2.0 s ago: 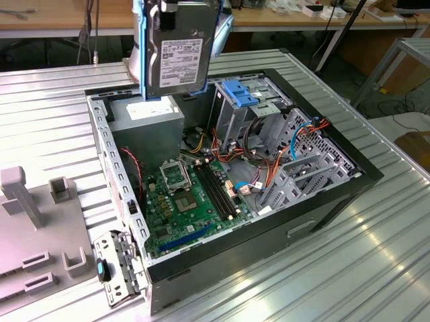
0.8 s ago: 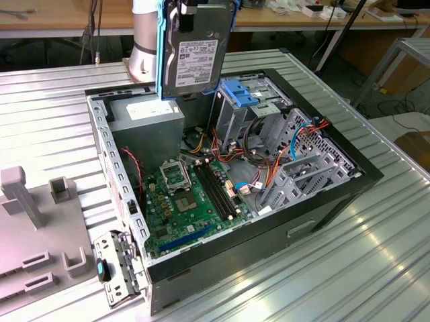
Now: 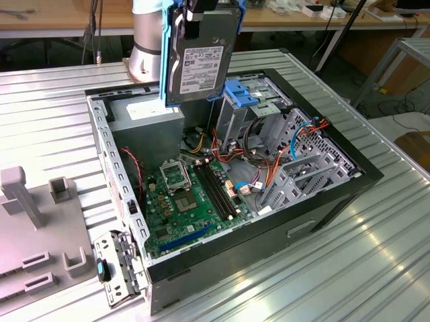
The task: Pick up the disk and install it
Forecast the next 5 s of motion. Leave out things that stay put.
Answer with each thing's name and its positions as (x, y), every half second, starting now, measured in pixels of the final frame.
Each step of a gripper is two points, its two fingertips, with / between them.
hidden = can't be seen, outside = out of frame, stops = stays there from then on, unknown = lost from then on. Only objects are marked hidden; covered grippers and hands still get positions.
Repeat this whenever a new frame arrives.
hard disk in blue caddy: (201, 54) (205, 60) (208, 65) (212, 69) (216, 74) (221, 81) (225, 85) (228, 89) (231, 92) (236, 96) (244, 100)
gripper: (184, 29)/(192, 38) (188, 34)/(197, 44) (192, 39)/(201, 49) (195, 43)/(205, 54) (198, 47)/(208, 58) (205, 54)/(215, 66) (209, 60)/(220, 73) (212, 63)/(223, 76) (214, 67)/(226, 80) (218, 71)/(229, 84) (227, 75)/(239, 89)

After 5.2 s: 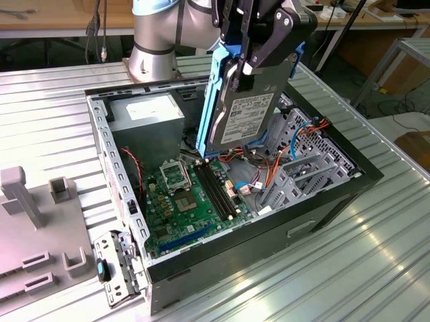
hard disk in blue caddy: (247, 102) (255, 102) (263, 103) (273, 105) (284, 107) (295, 109) (302, 111) (308, 114) (316, 116) (323, 119) (323, 119)
gripper: (230, 75)/(242, 89) (239, 77)/(252, 90) (249, 77)/(262, 91) (258, 78)/(271, 91) (277, 78)/(291, 90) (286, 84)/(299, 96) (296, 87)/(309, 99) (302, 90)/(316, 102) (312, 92)/(326, 104) (319, 96)/(332, 107) (319, 96)/(332, 107)

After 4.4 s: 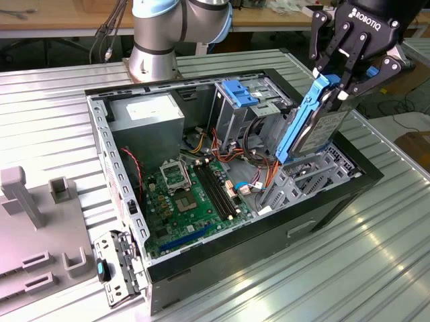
hard disk in blue caddy: (322, 119) (323, 119) (324, 121) (326, 124) (327, 128) (329, 131) (329, 134) (328, 136) (328, 138) stops
gripper: (318, 95)/(332, 107) (319, 96)/(332, 107) (322, 96)/(335, 108) (325, 99)/(338, 111) (324, 104)/(337, 116) (325, 108)/(338, 120) (326, 110)/(339, 122) (325, 112)/(338, 124) (323, 116)/(336, 128) stops

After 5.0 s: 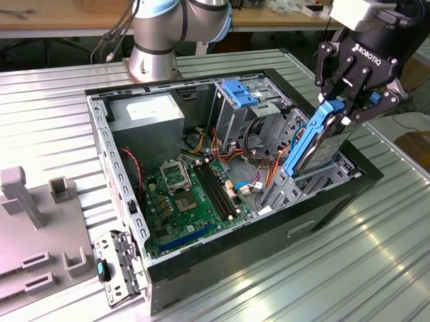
hard disk in blue caddy: (326, 140) (324, 143) (321, 147) (319, 150) (317, 152) (317, 153) (316, 154) (315, 156) (313, 157) (311, 160) (303, 173)
gripper: (323, 117)/(335, 129) (320, 121)/(332, 133) (319, 124)/(331, 136) (316, 129)/(327, 141) (315, 130)/(327, 142) (315, 131)/(326, 143) (313, 133)/(325, 145) (312, 135)/(323, 147) (311, 137)/(322, 148) (310, 139)/(321, 150) (313, 139)/(326, 153)

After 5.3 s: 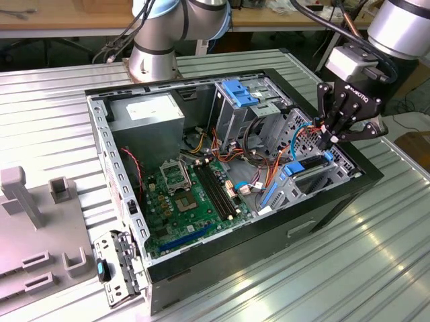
gripper: (325, 143)/(329, 146) (329, 144)/(329, 144) (329, 144)/(329, 144) (329, 144)/(329, 144) (332, 142)/(332, 142) (333, 141)/(333, 141) stops

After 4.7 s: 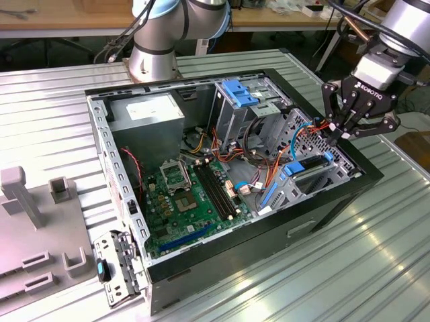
gripper: (334, 140)/(334, 140) (335, 140)/(335, 140) (335, 140)/(335, 140) (336, 139)/(336, 139) (336, 139)/(337, 139) (338, 138)/(338, 138) (339, 138)/(340, 138) (340, 137)/(340, 138) (339, 135)/(339, 135) (335, 130)/(335, 130) (333, 127)/(334, 127)

